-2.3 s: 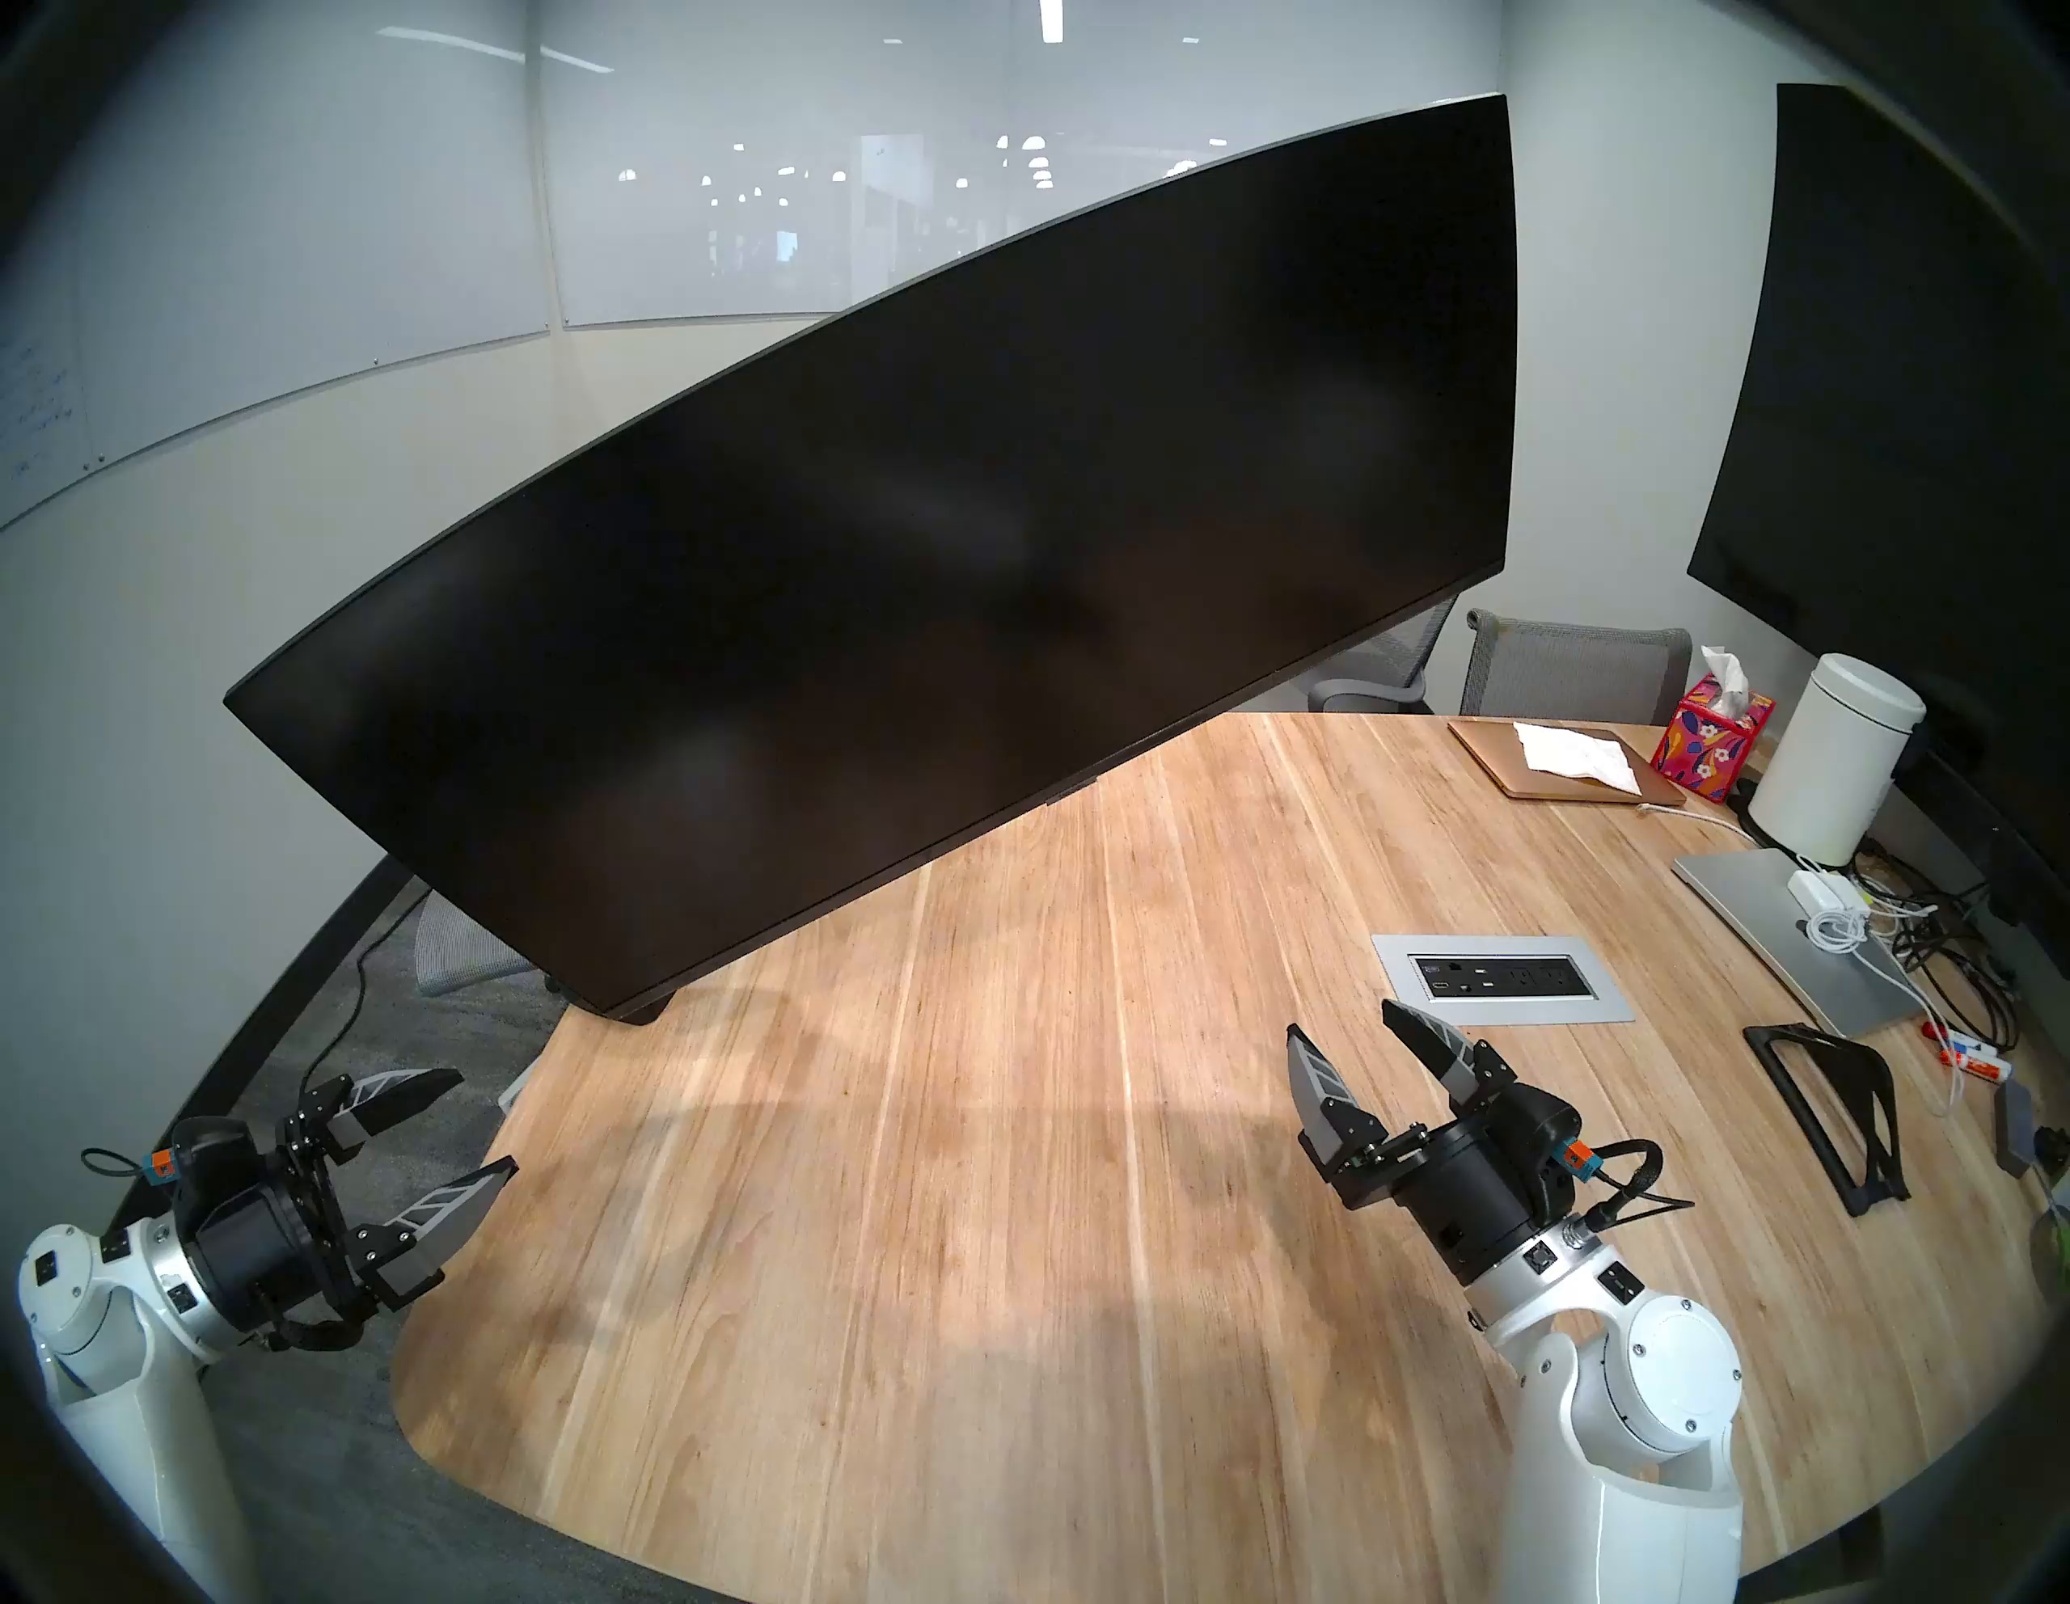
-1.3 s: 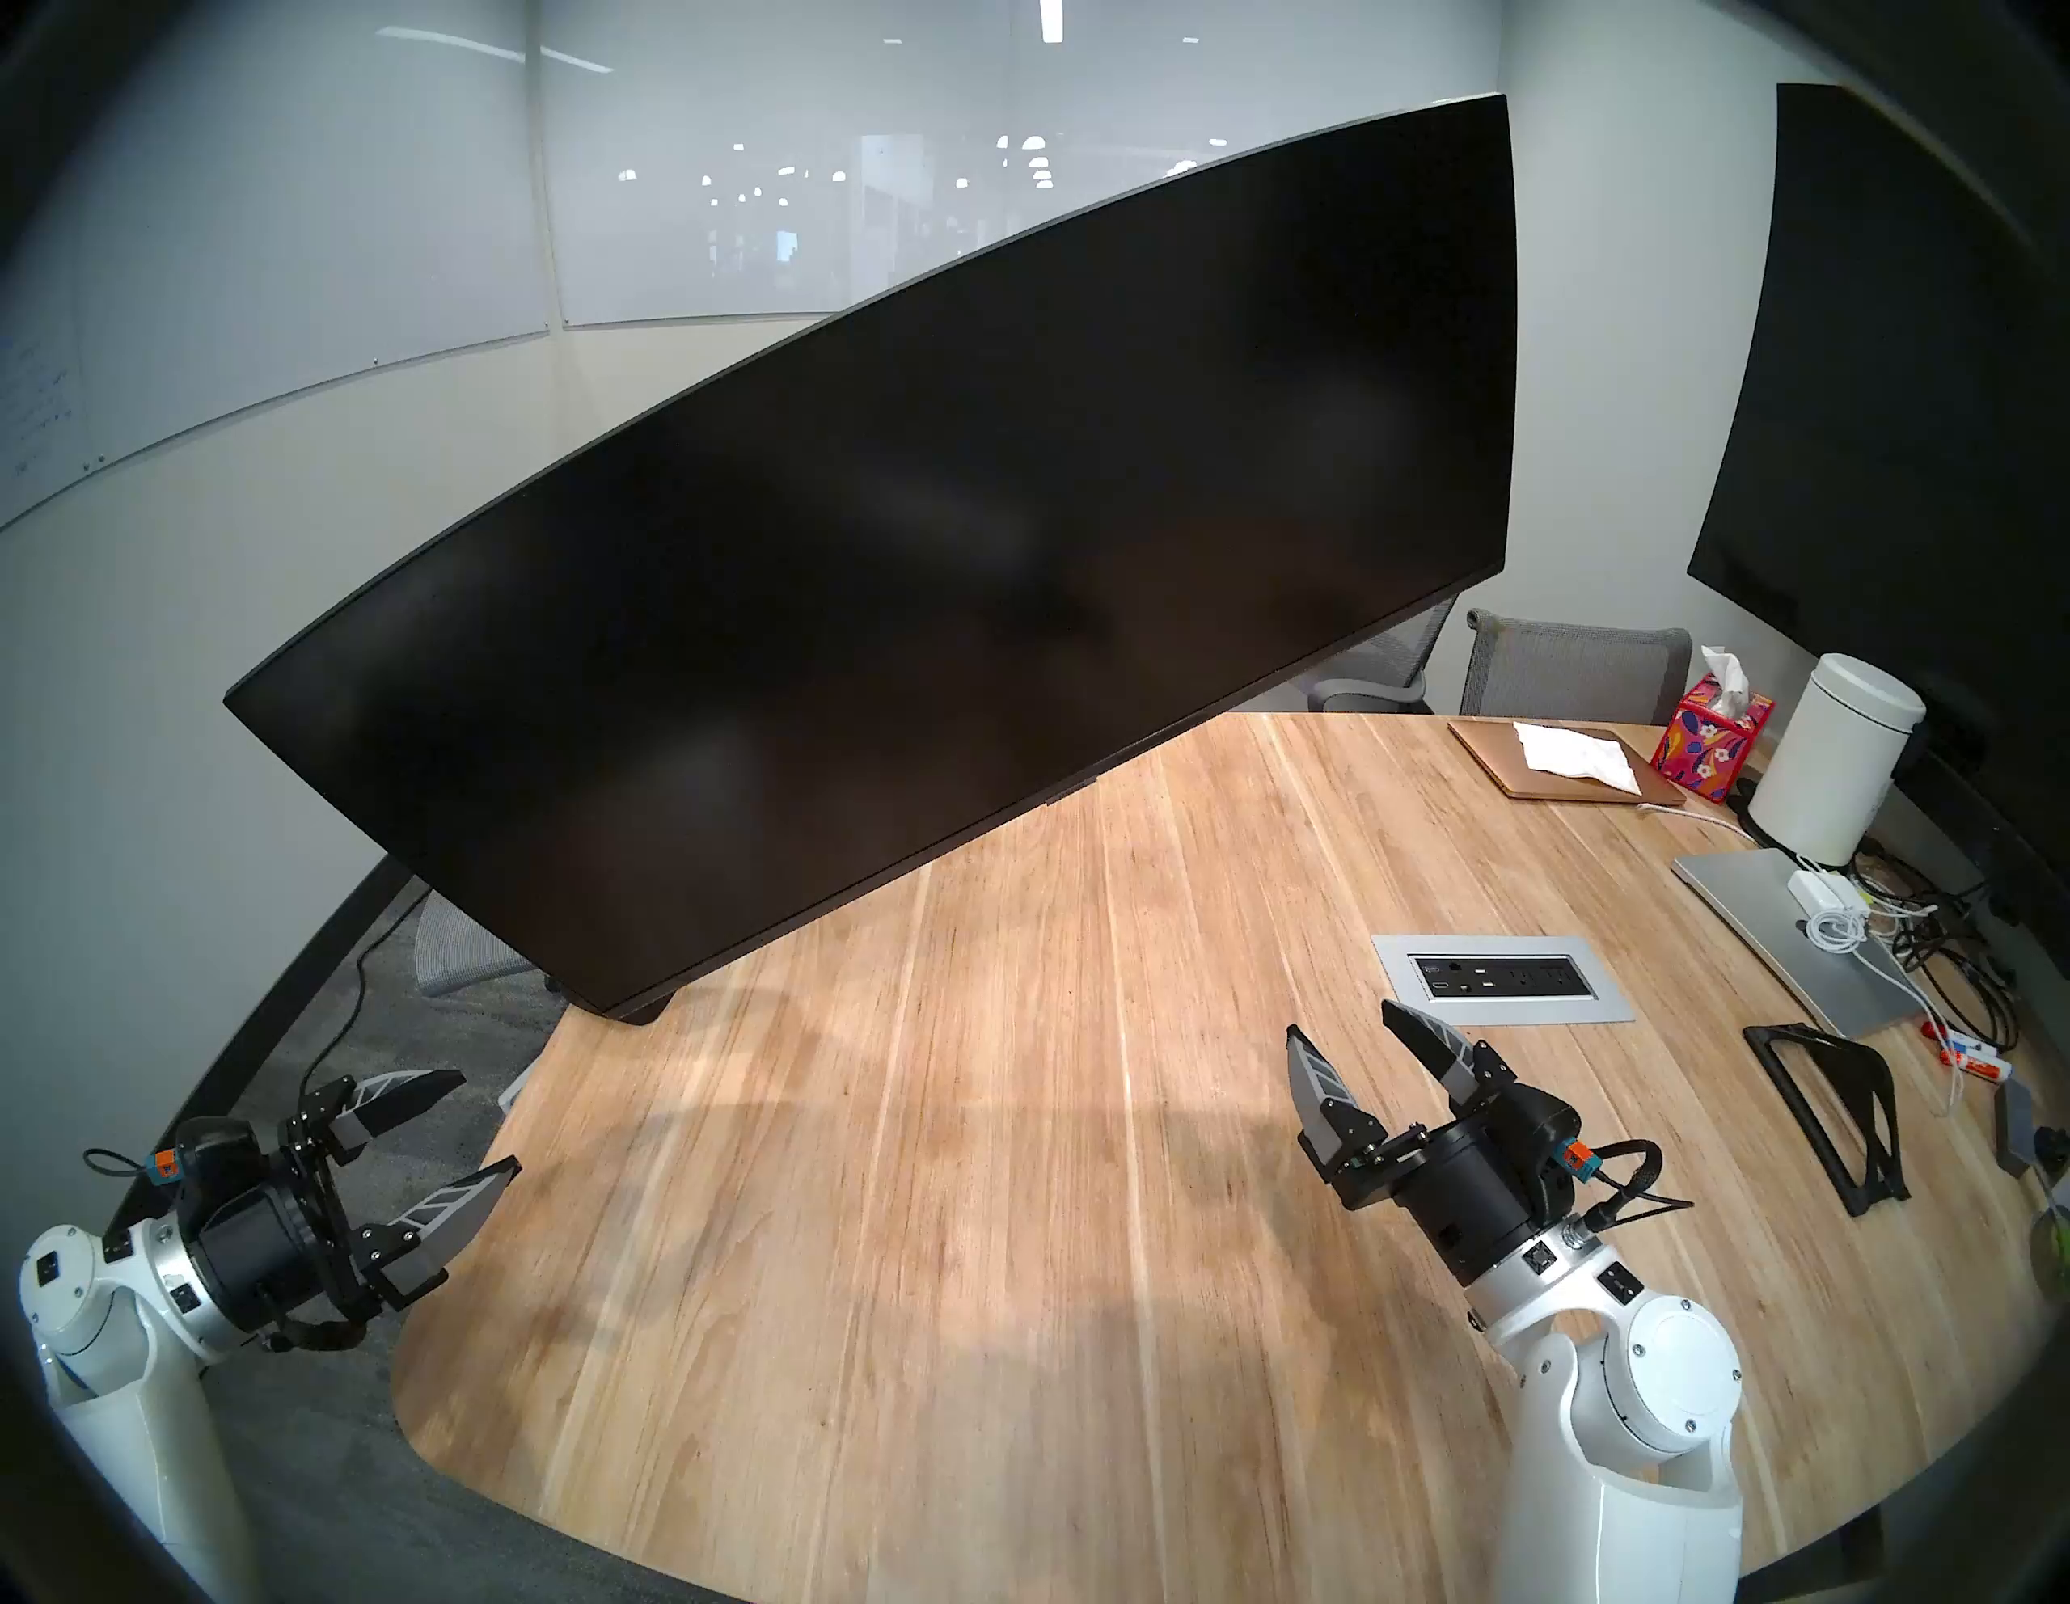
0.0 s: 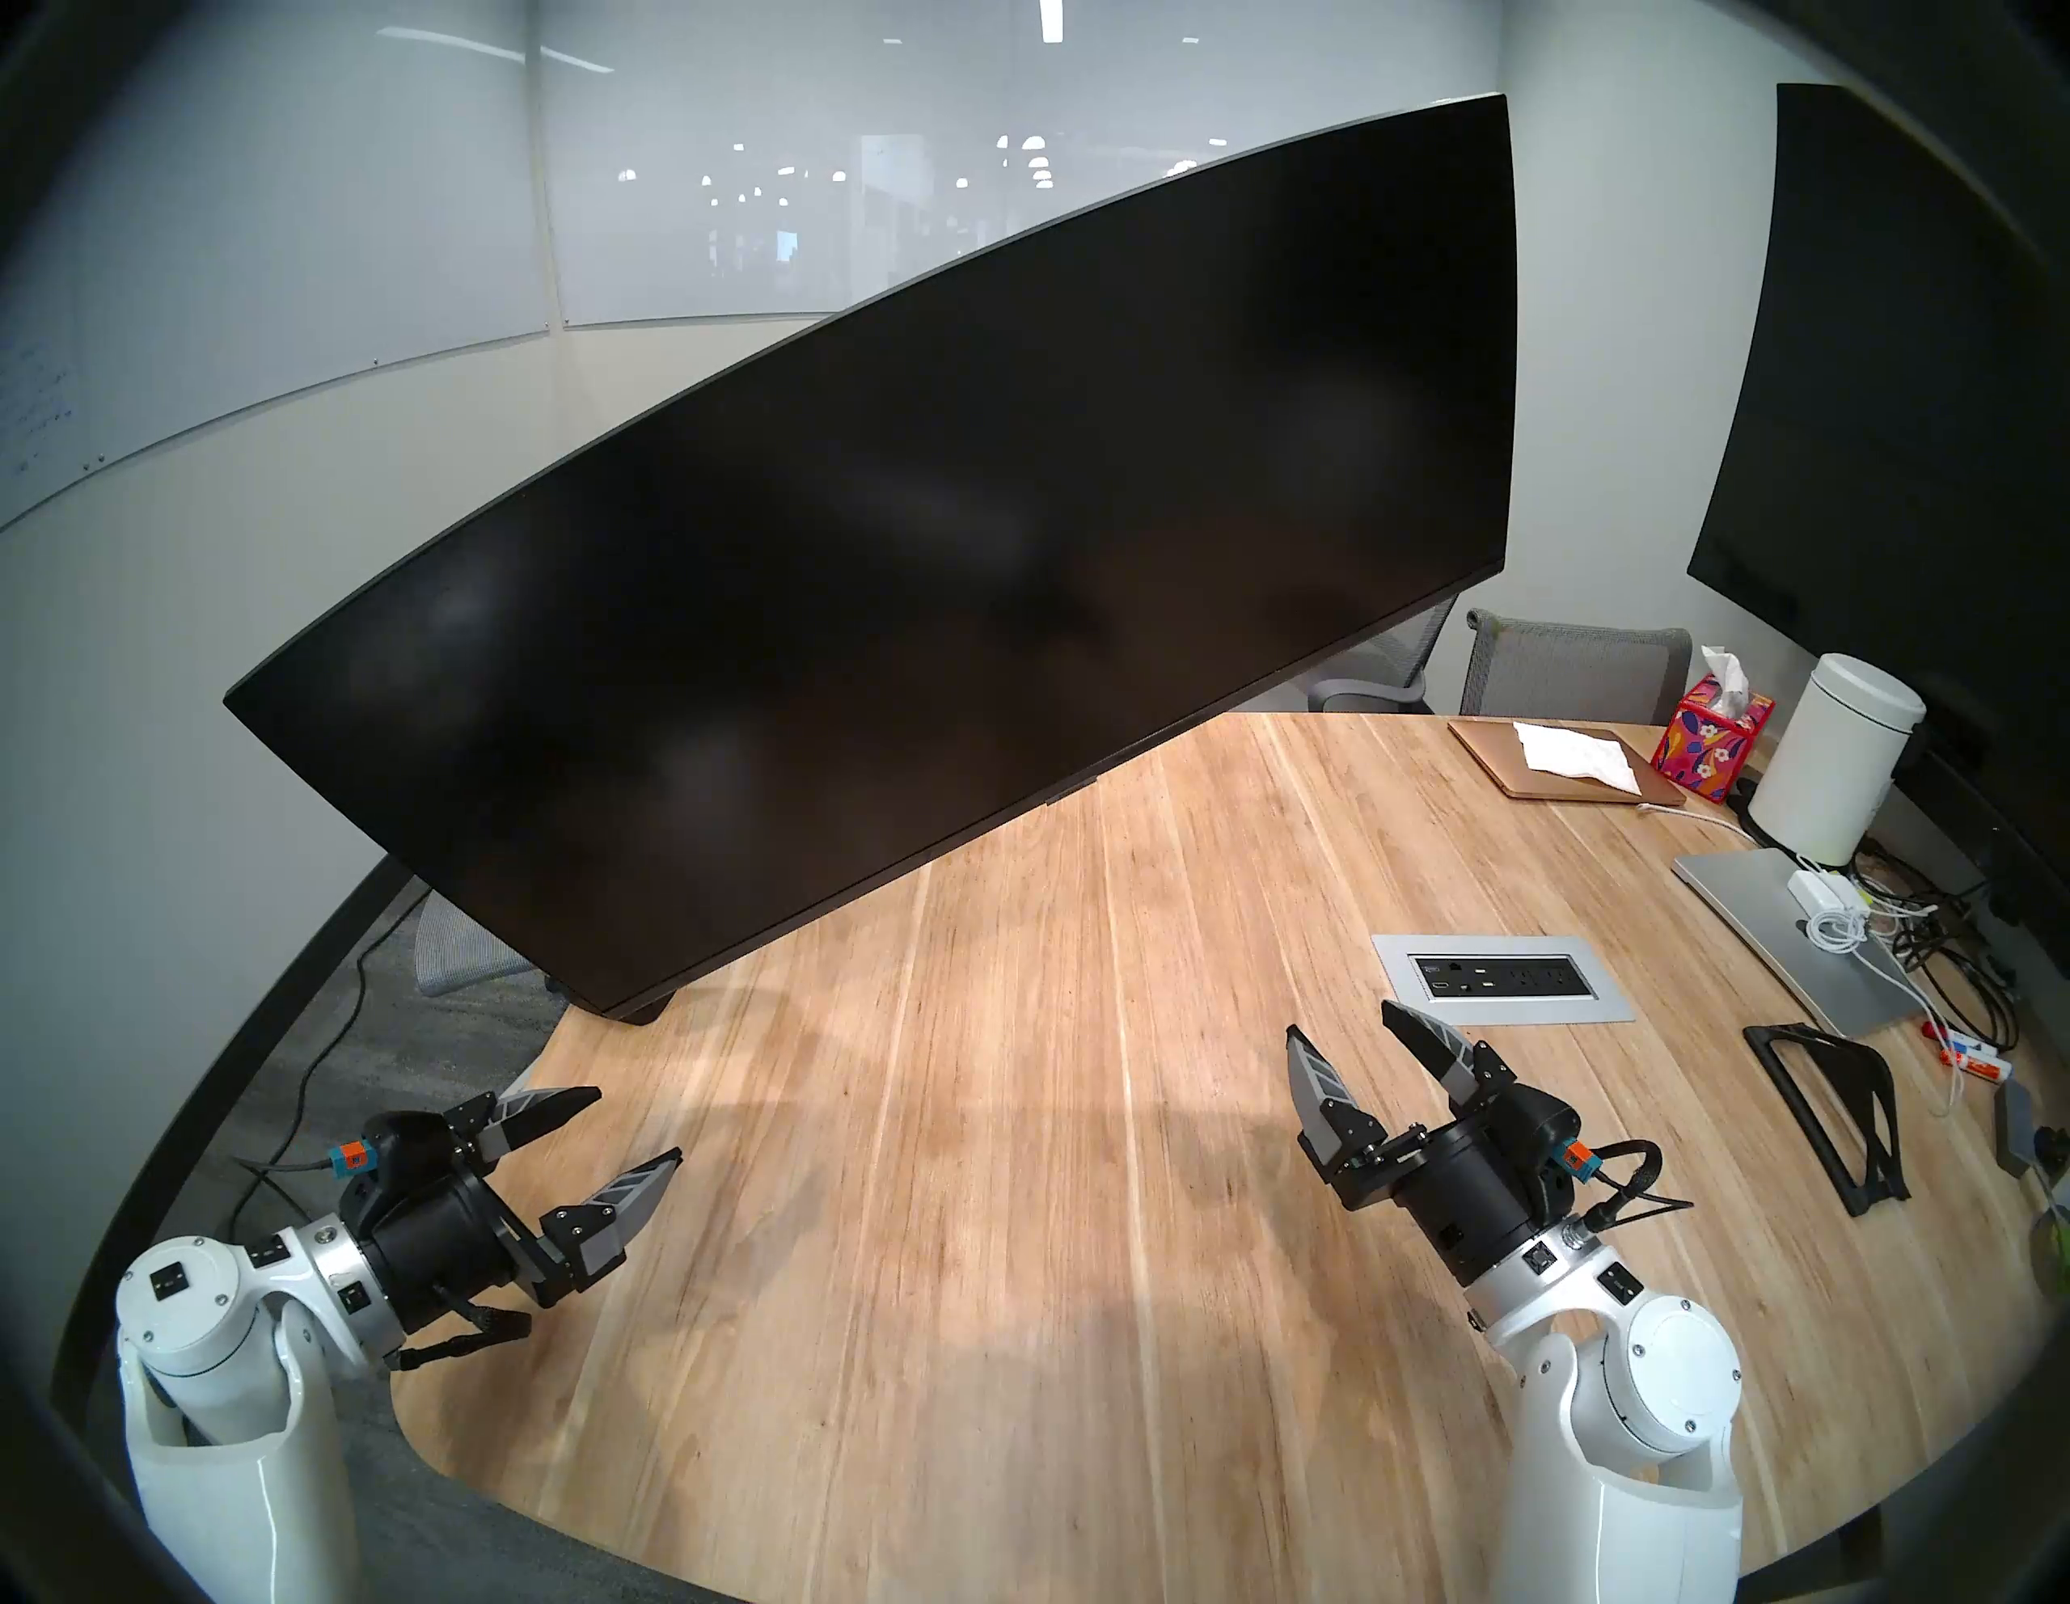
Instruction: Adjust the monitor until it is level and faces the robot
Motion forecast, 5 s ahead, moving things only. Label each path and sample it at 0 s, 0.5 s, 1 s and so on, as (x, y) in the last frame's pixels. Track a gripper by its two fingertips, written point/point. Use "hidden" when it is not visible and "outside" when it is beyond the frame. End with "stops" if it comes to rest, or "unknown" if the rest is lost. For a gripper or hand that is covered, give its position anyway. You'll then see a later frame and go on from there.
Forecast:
robot's left gripper: (605, 1090)/(679, 1146) (643, 1088)/(730, 1129) (685, 1093)/(781, 1120) (730, 1087)/(826, 1092) (752, 1087)/(838, 1070) (763, 1057)/(849, 1039) (766, 1046)/(850, 1021) (751, 1008)/(834, 984) (744, 987)/(826, 959) (705, 955)/(779, 914) (704, 955)/(776, 912)

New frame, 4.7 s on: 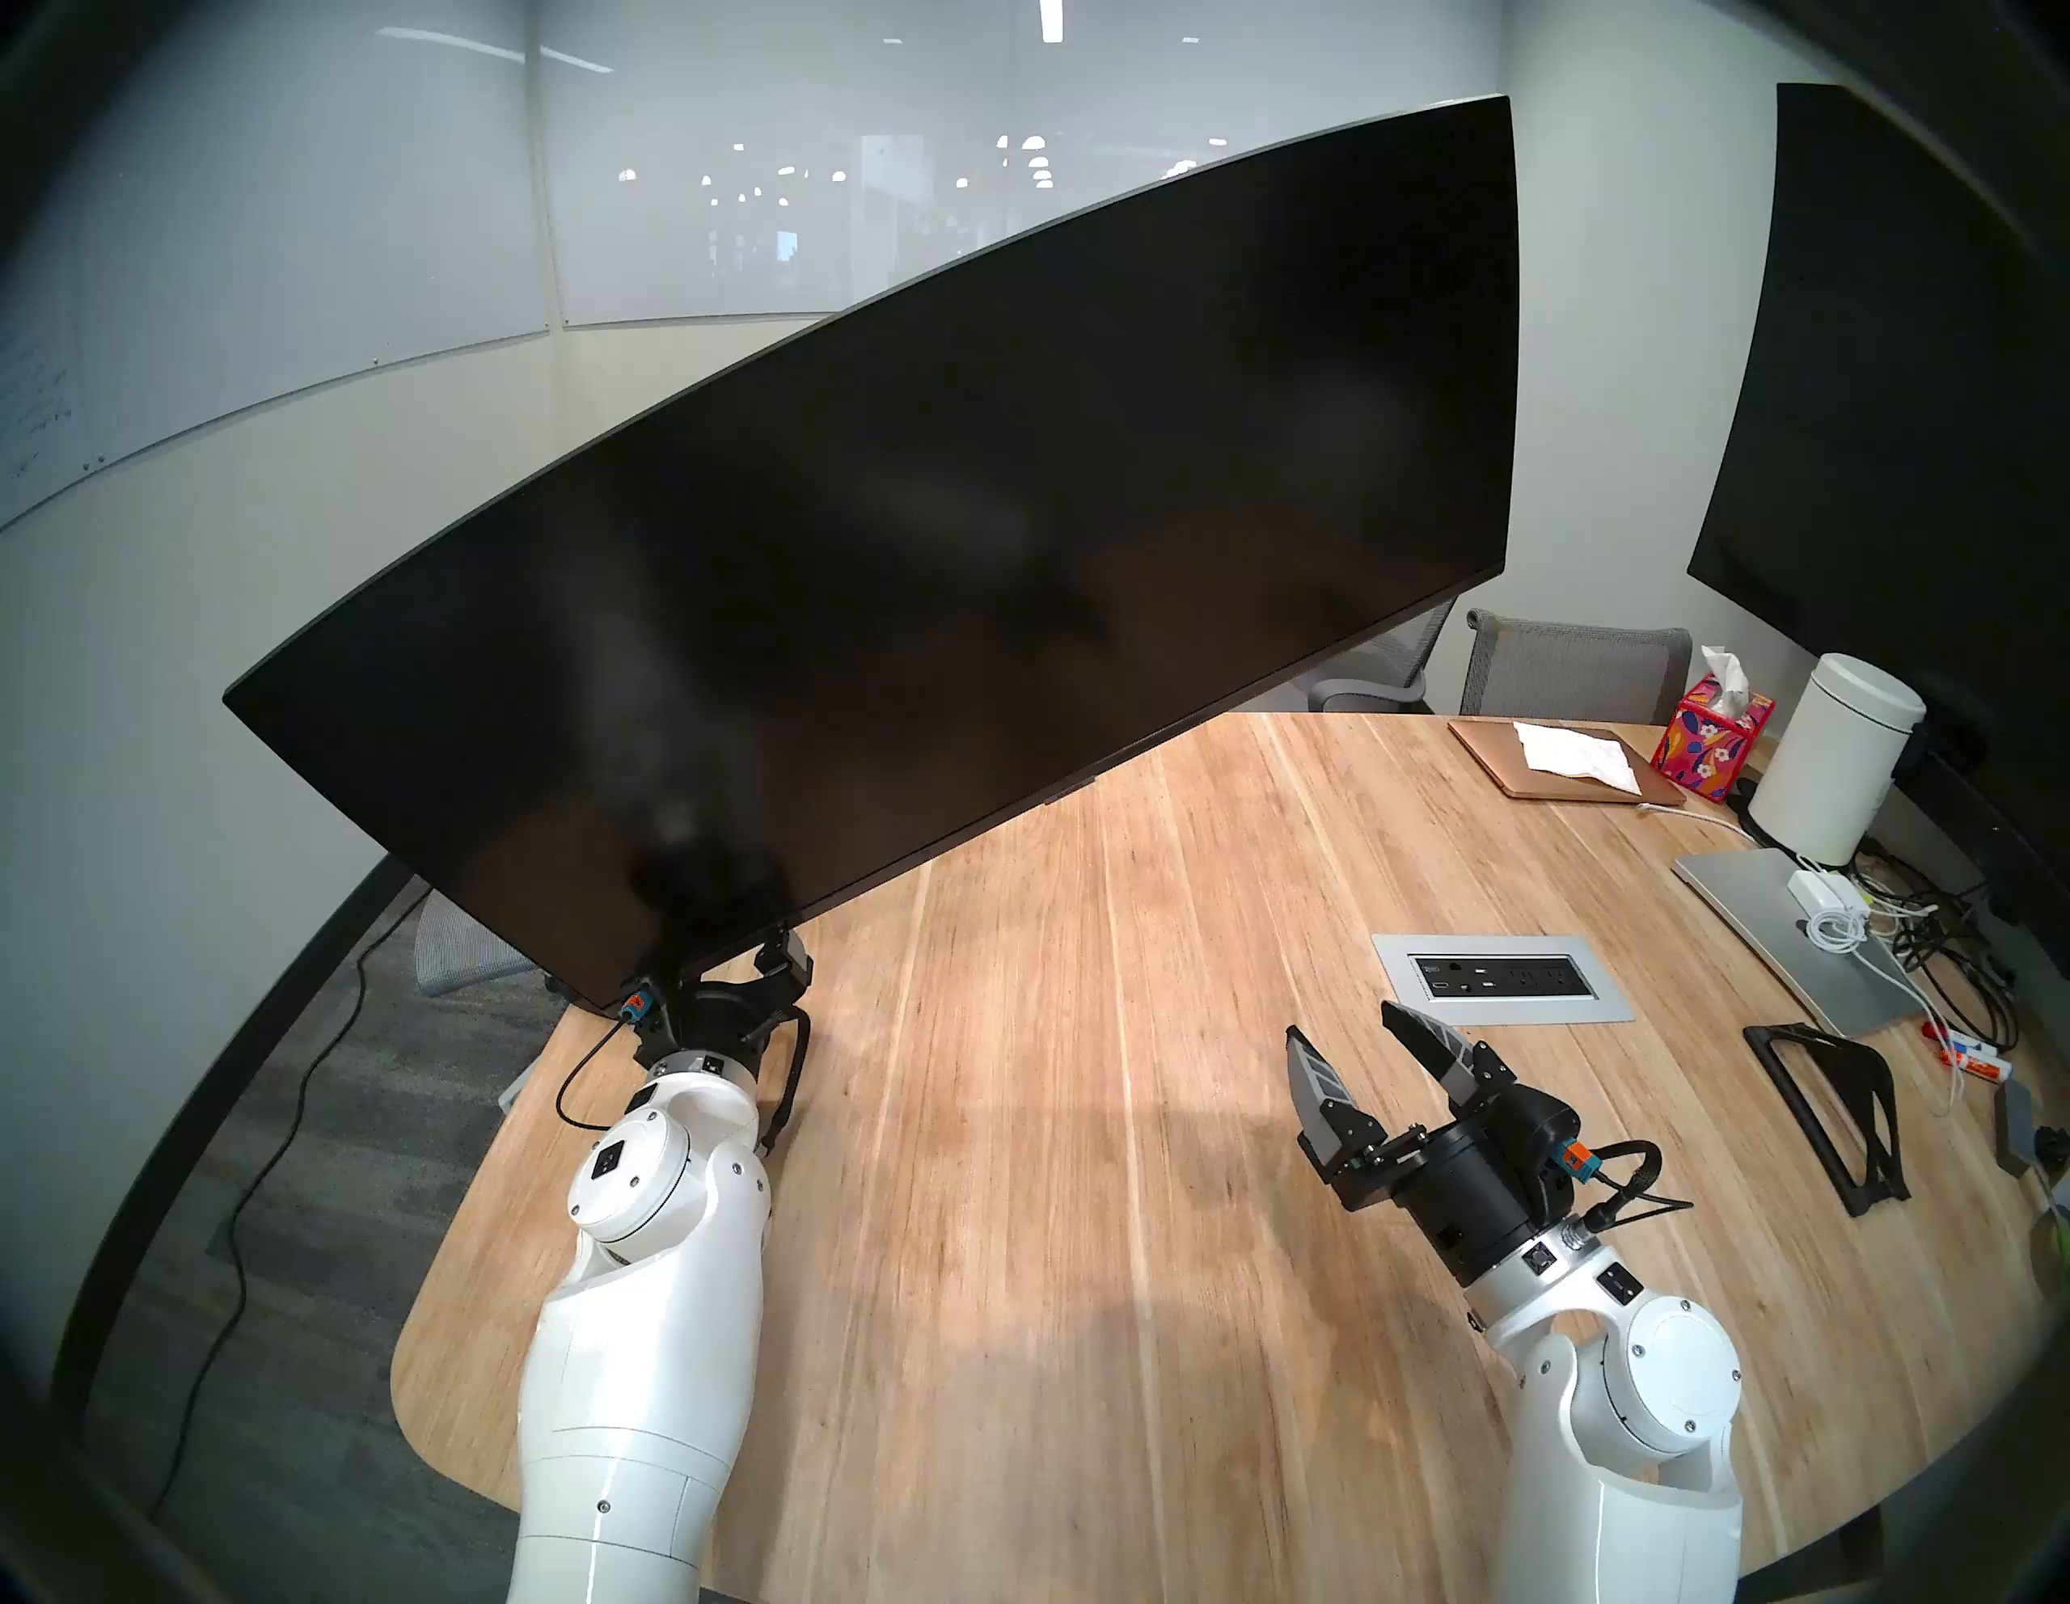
black widescreen monitor: (951, 553) (951, 553) (948, 553) (940, 553) (933, 553) (924, 553) (918, 553) stops
robot's left gripper: (702, 955)/(775, 913) (704, 954)/(775, 912) (686, 955)/(758, 913) (663, 954)/(735, 914) (639, 944)/(712, 904) (622, 936)/(697, 897) (602, 922)/(681, 887) (580, 902)/(665, 878) (551, 881)/(640, 862) (541, 872)/(631, 856) (527, 858)/(618, 845)

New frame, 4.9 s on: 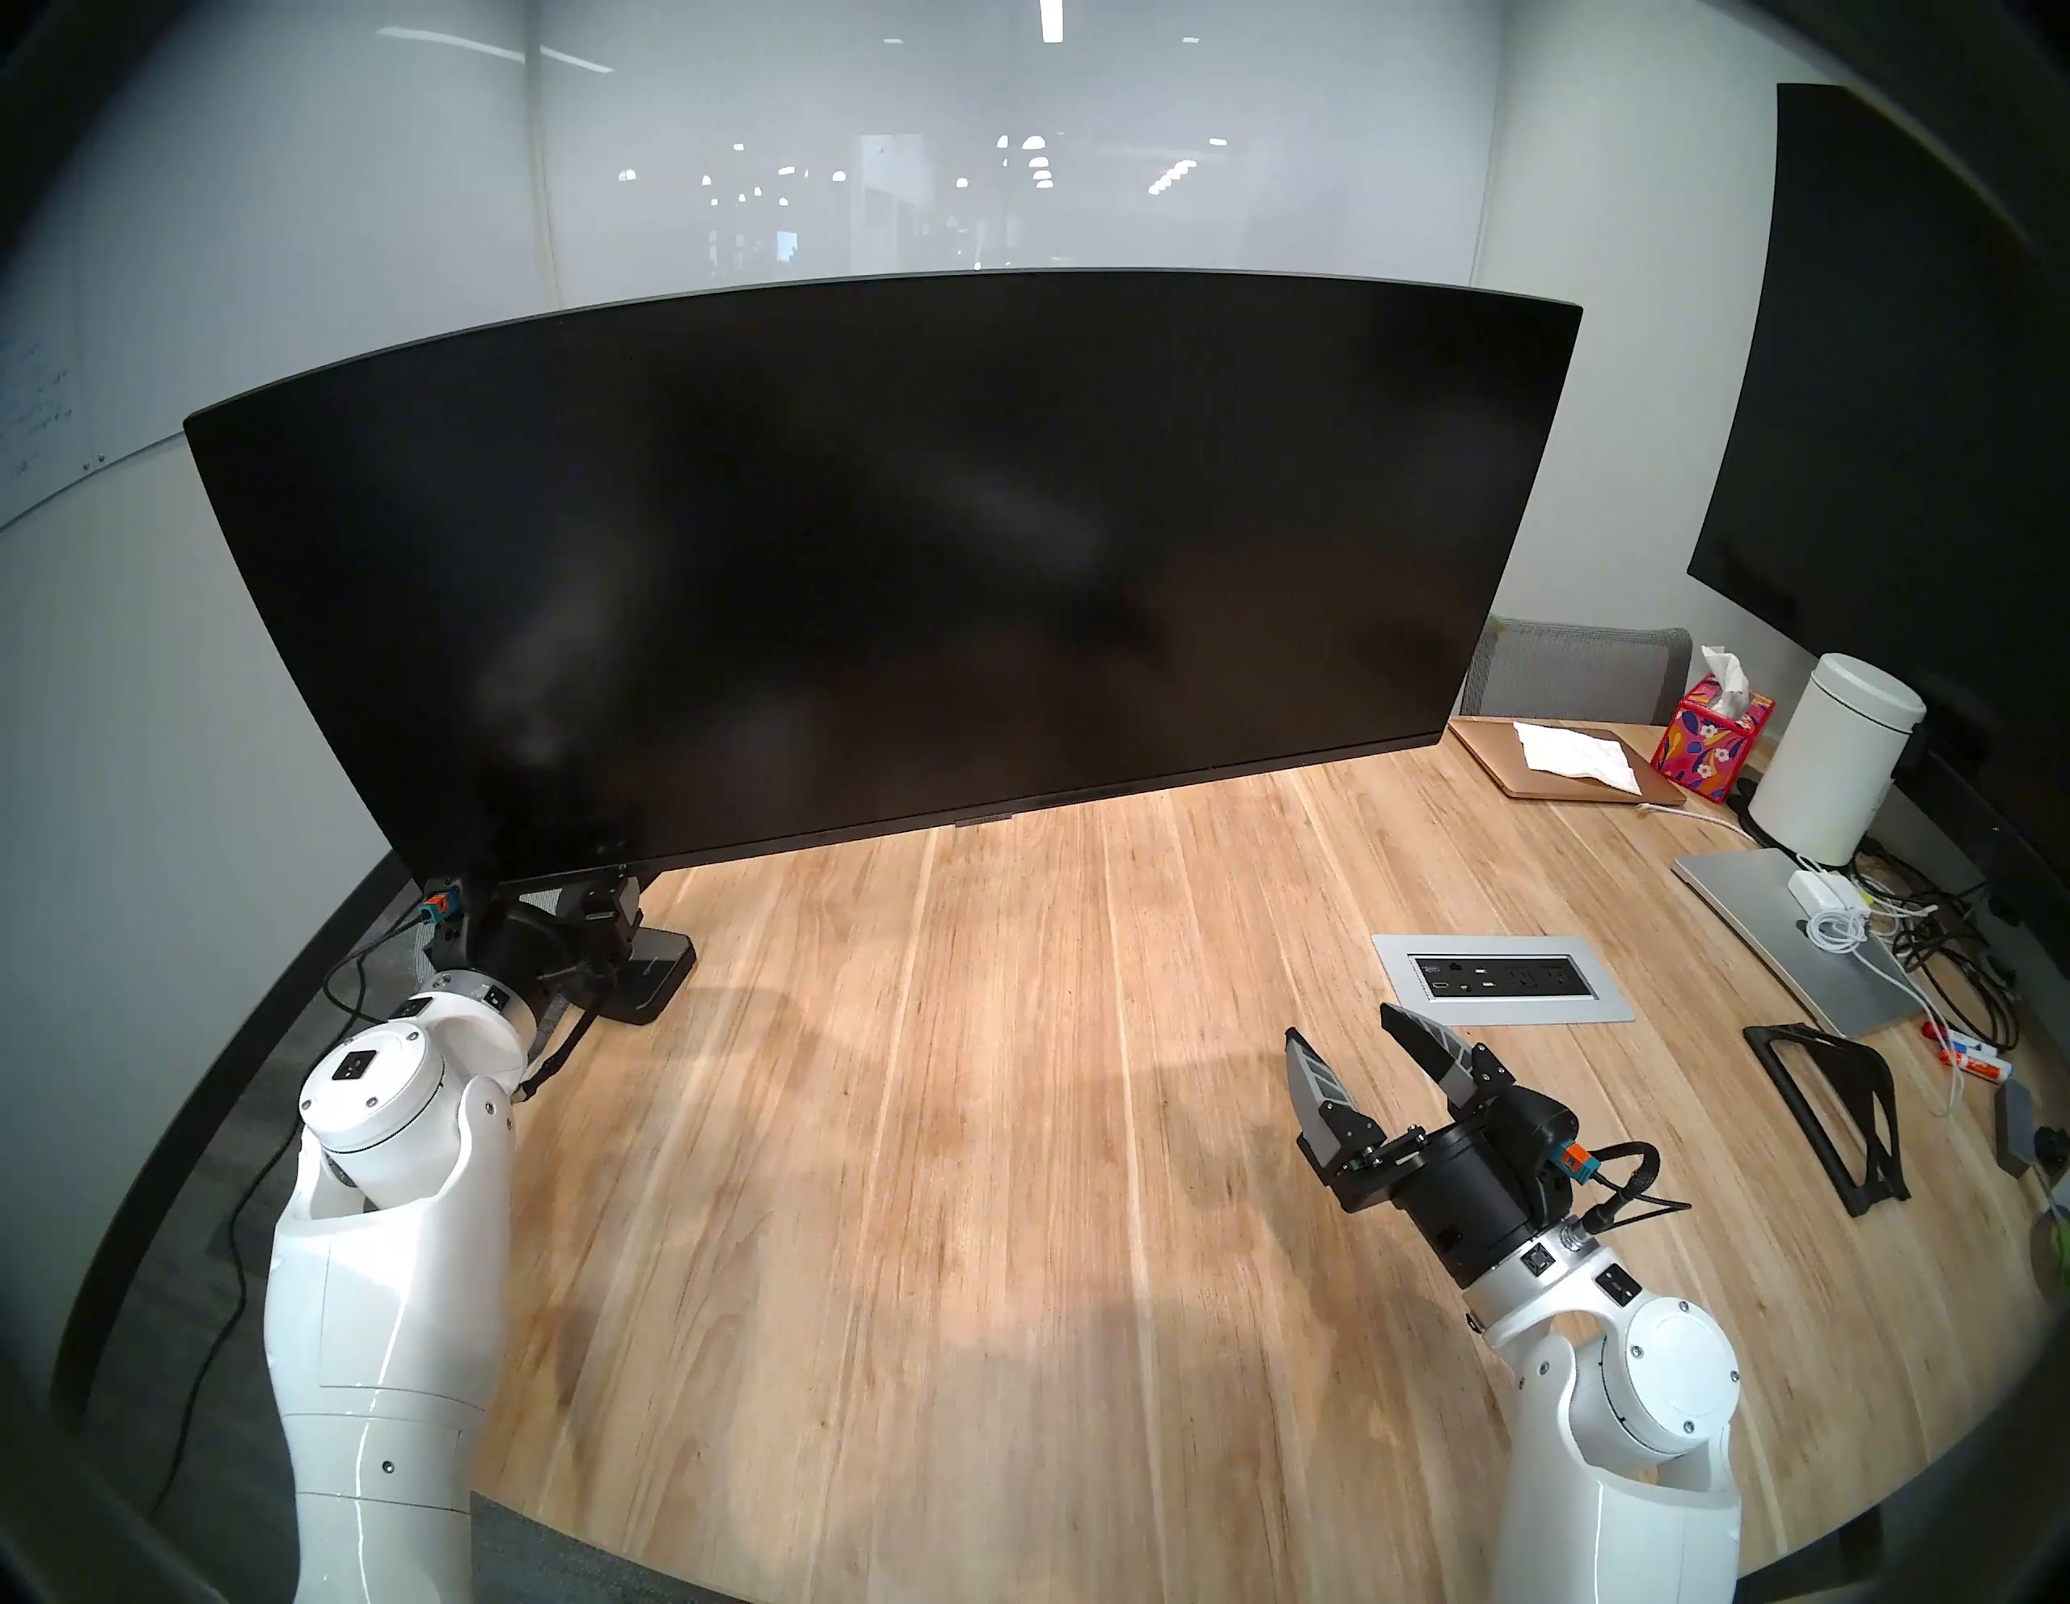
robot's left gripper: (529, 861)/(620, 847) (518, 849)/(609, 837) (505, 835)/(597, 825) (500, 830)/(593, 821) (503, 833)/(595, 825) (507, 839)/(599, 830) (524, 844)/(615, 835) (538, 859)/(629, 851) (538, 888)/(630, 885) (516, 903)/(610, 906) (484, 926)/(580, 934)

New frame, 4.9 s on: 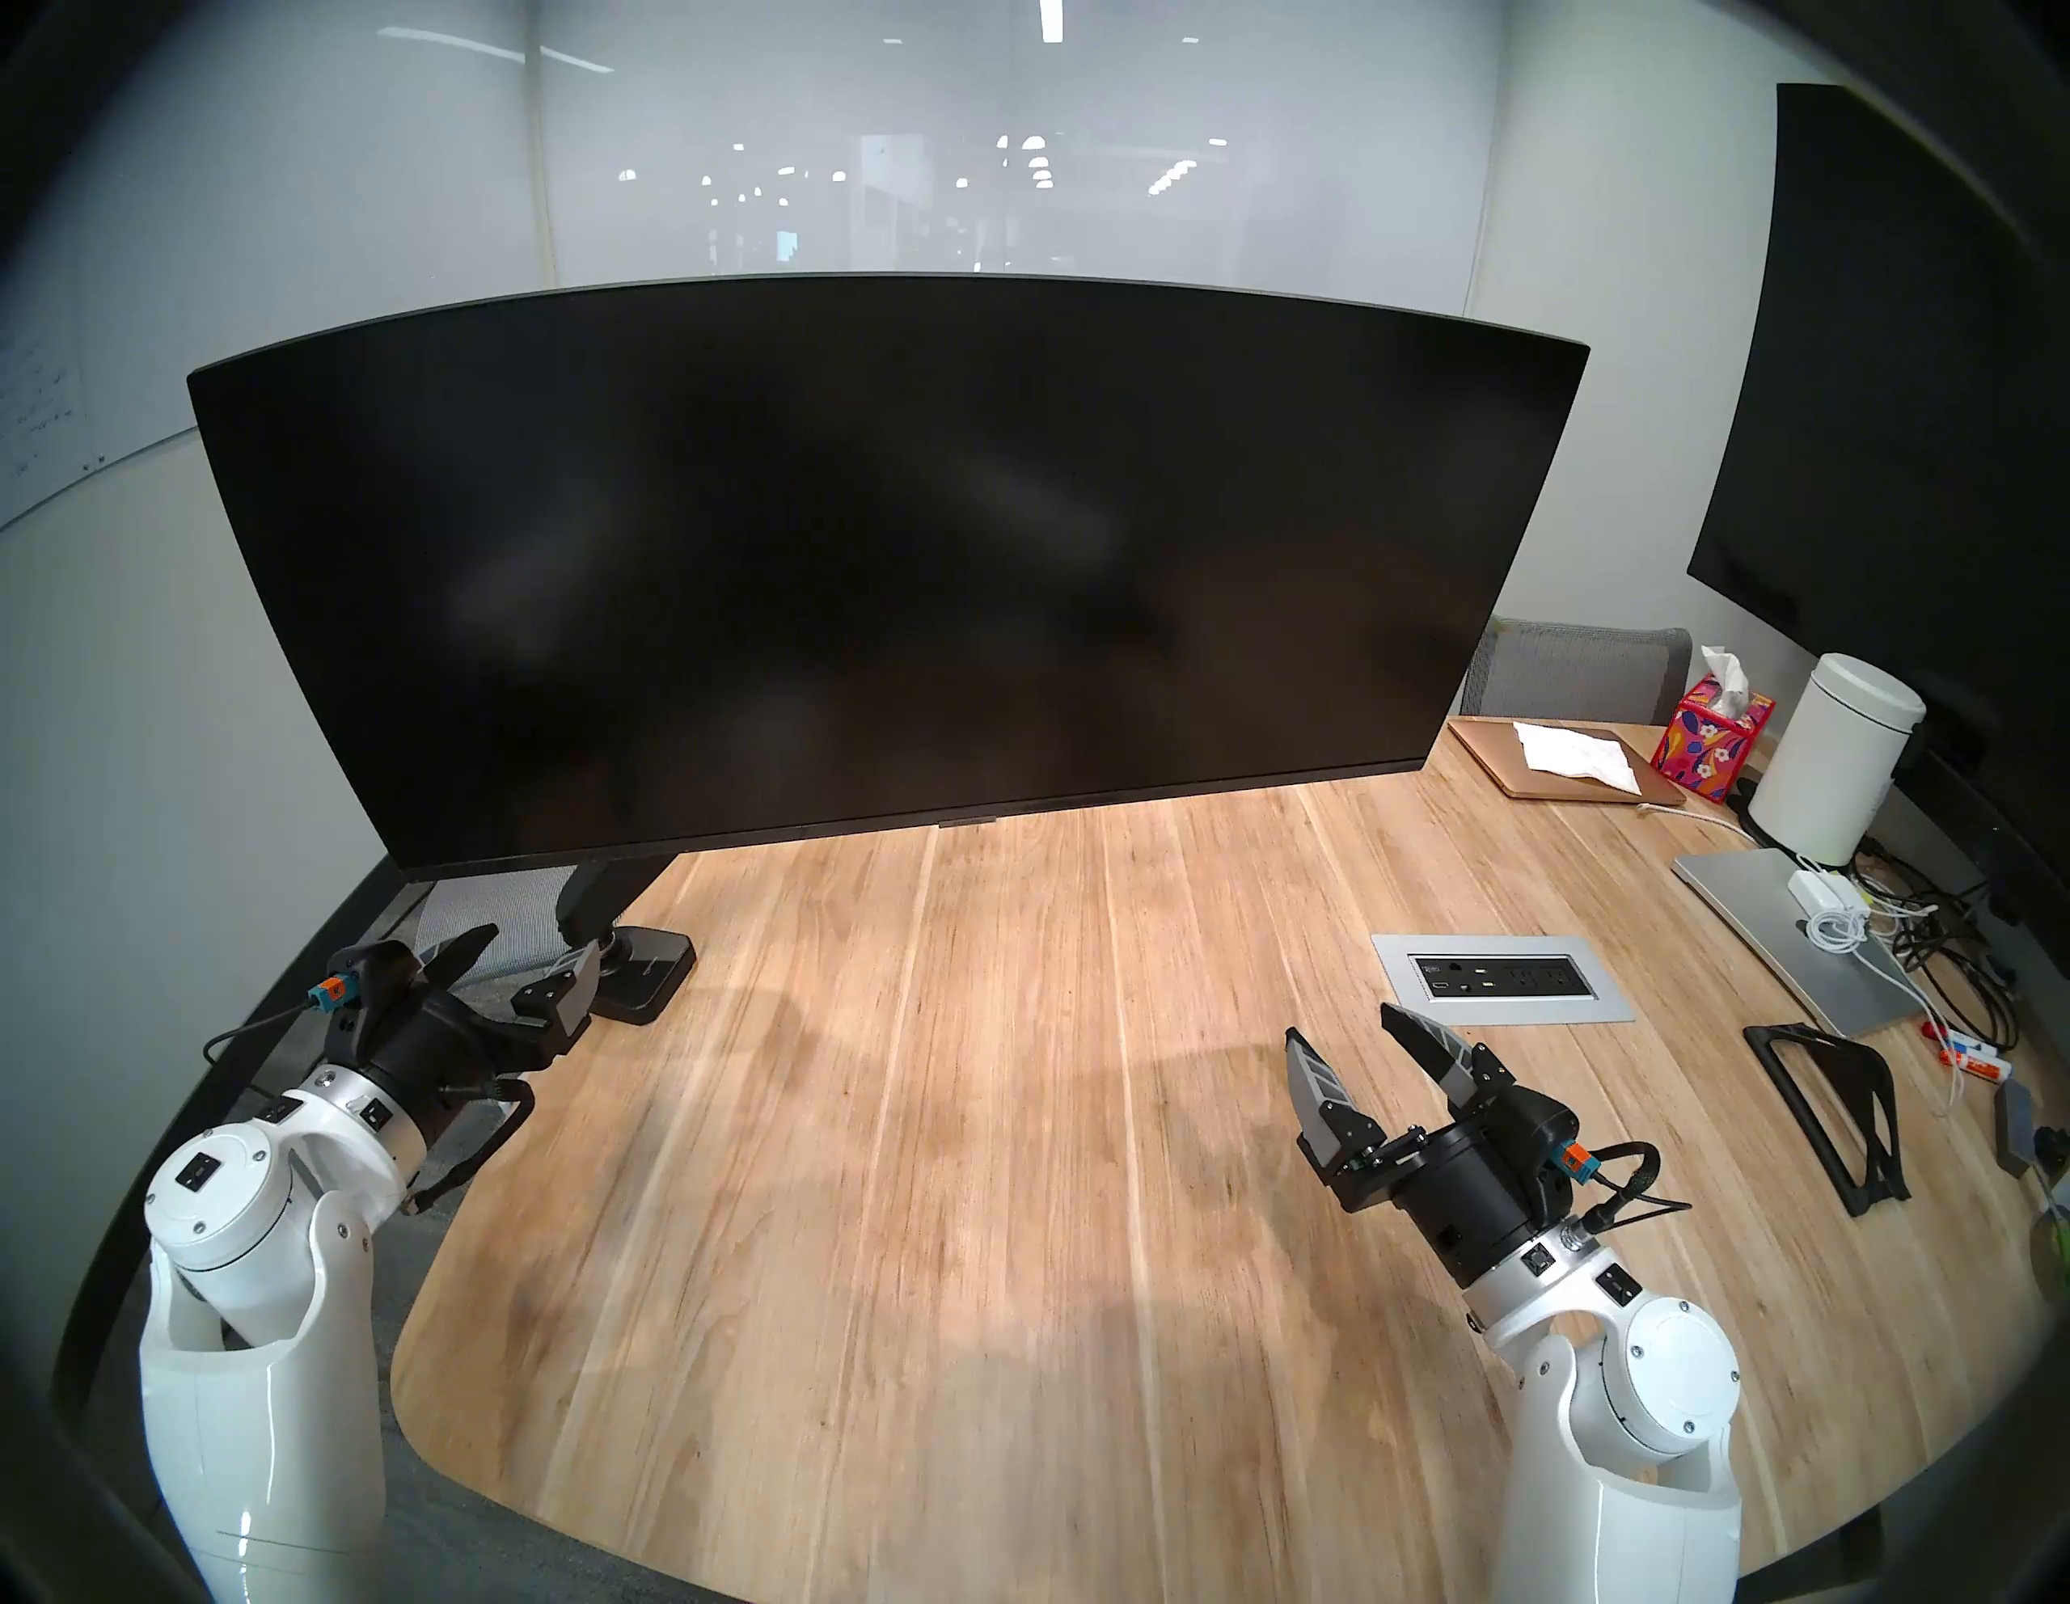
black widescreen monitor: (899, 553) (899, 553) (899, 553) (899, 553) (899, 553) (912, 550) (922, 546) stops
robot's left gripper: (496, 924)/(591, 932) (471, 927)/(524, 932) (487, 919)/(491, 919) (478, 873)/(482, 873) (508, 854)/(511, 855) (512, 834)/(515, 834) (512, 822)/(516, 822) (511, 815)/(514, 815) (508, 807)/(511, 807) (502, 802)/(506, 802) (485, 806)/(488, 807)

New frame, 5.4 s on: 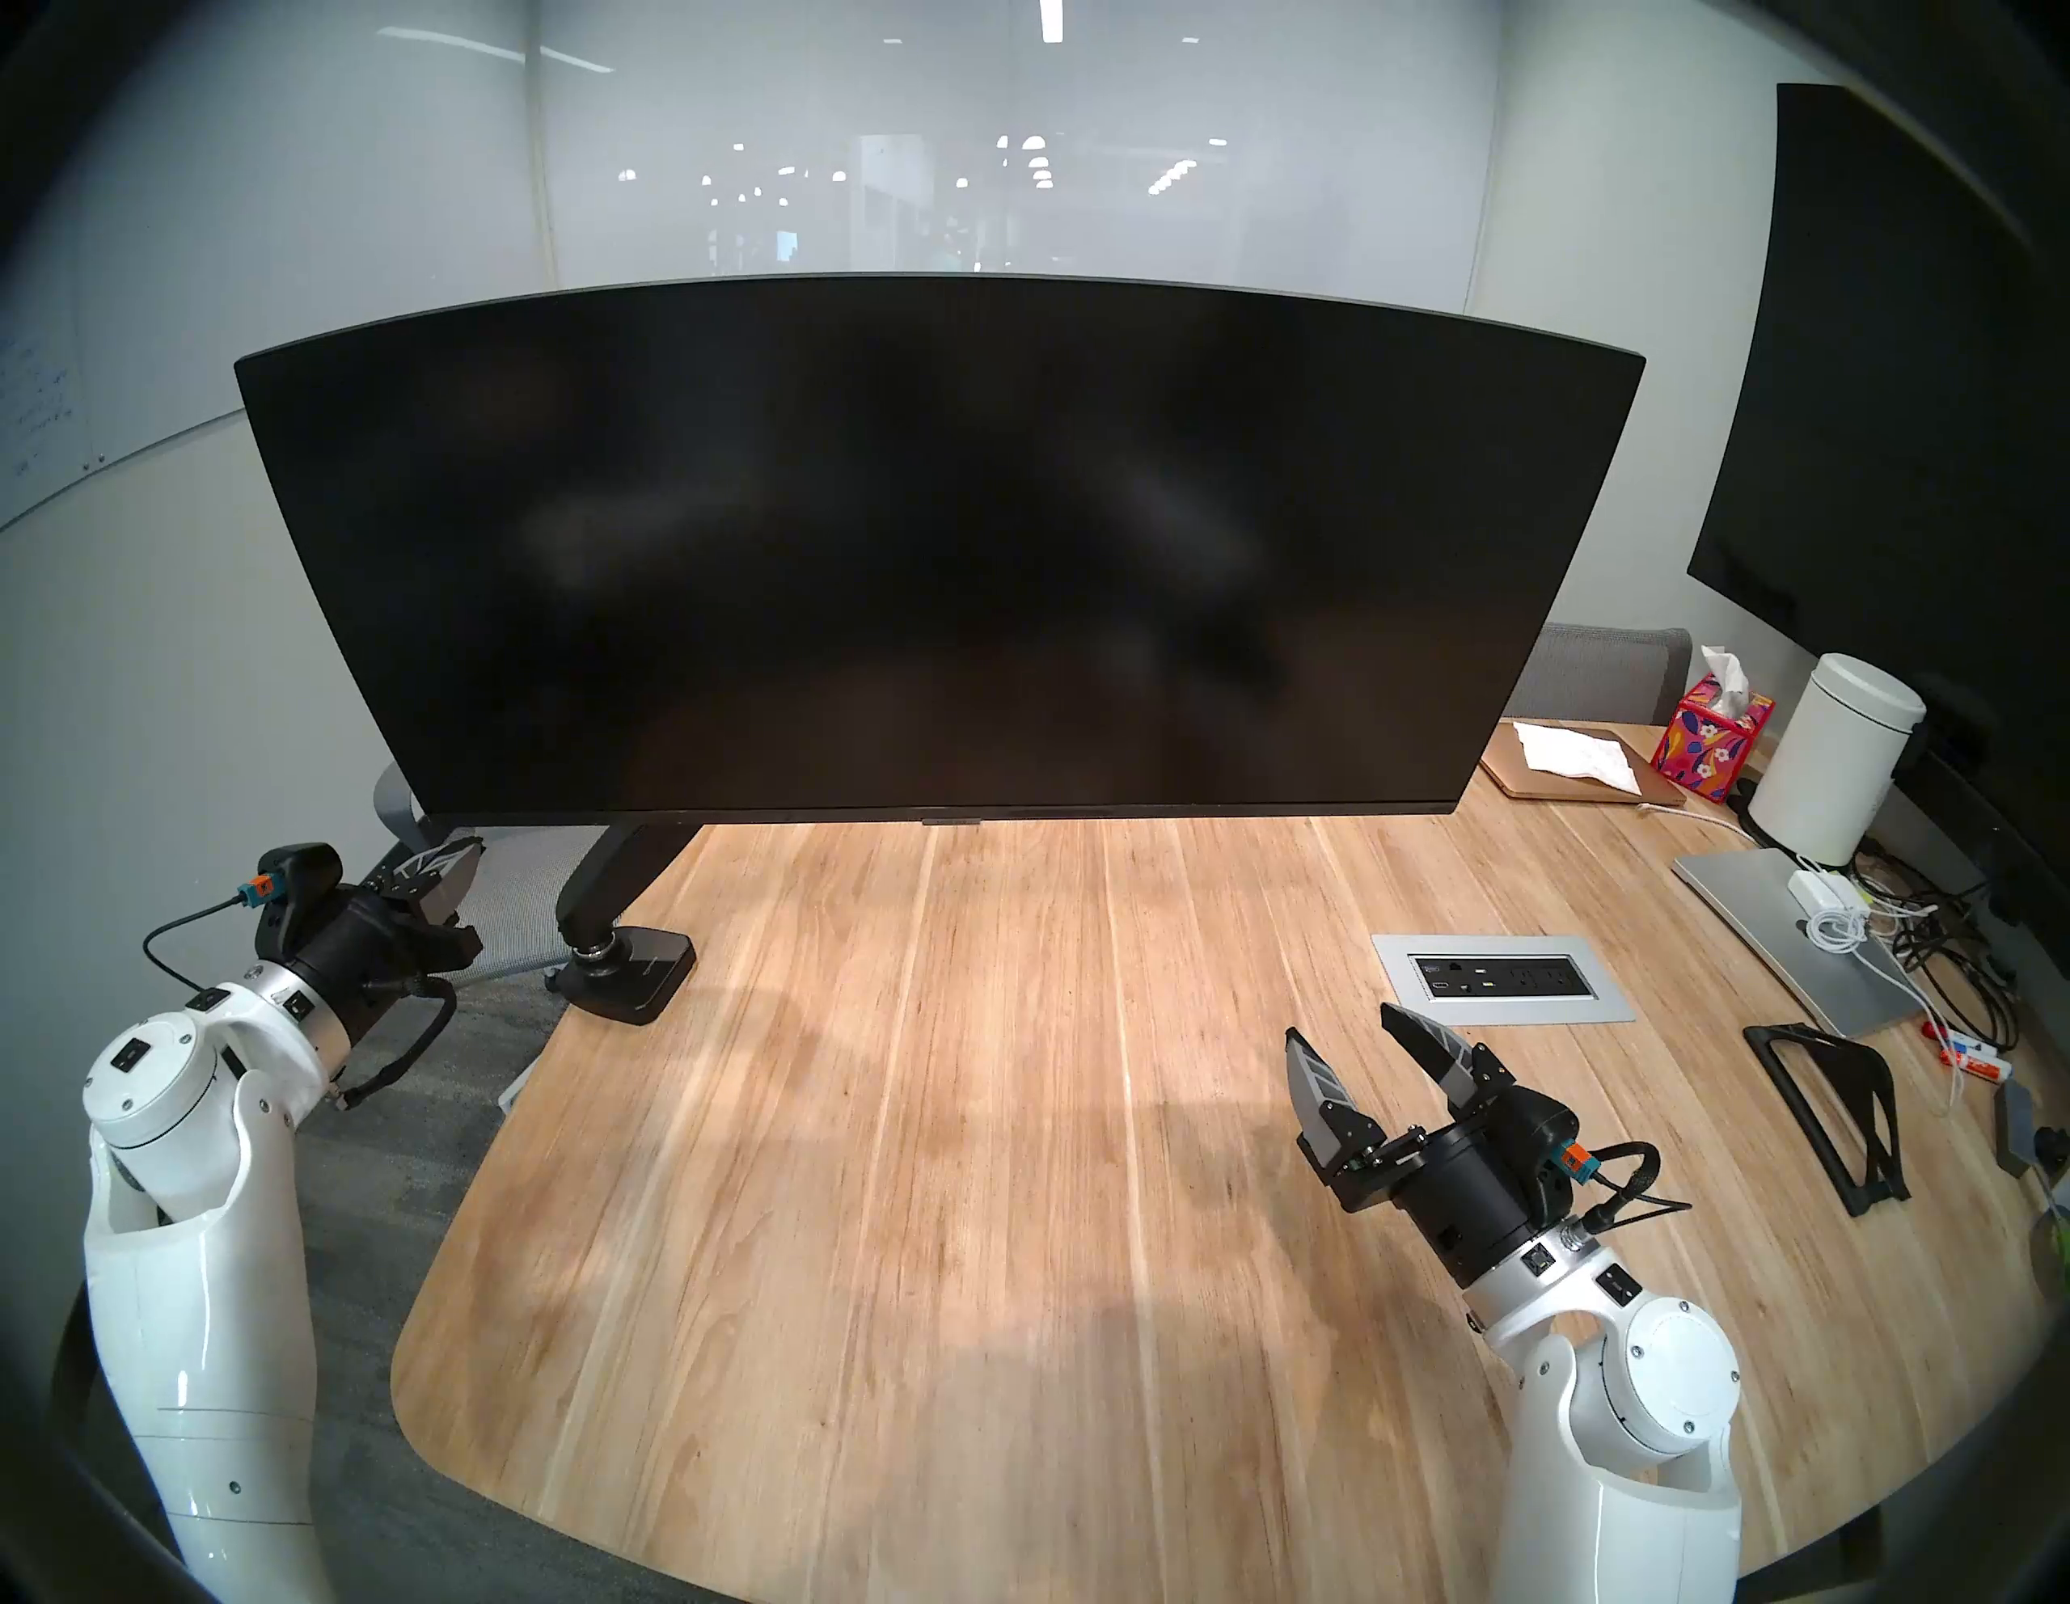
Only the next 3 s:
robot's left gripper: (472, 839)/(475, 839) (503, 932)/(505, 933) (528, 1038)/(530, 1039) (553, 1110)/(555, 1112) (559, 1094)/(562, 1096) (600, 1090)/(603, 1093) (559, 1072)/(640, 1135)

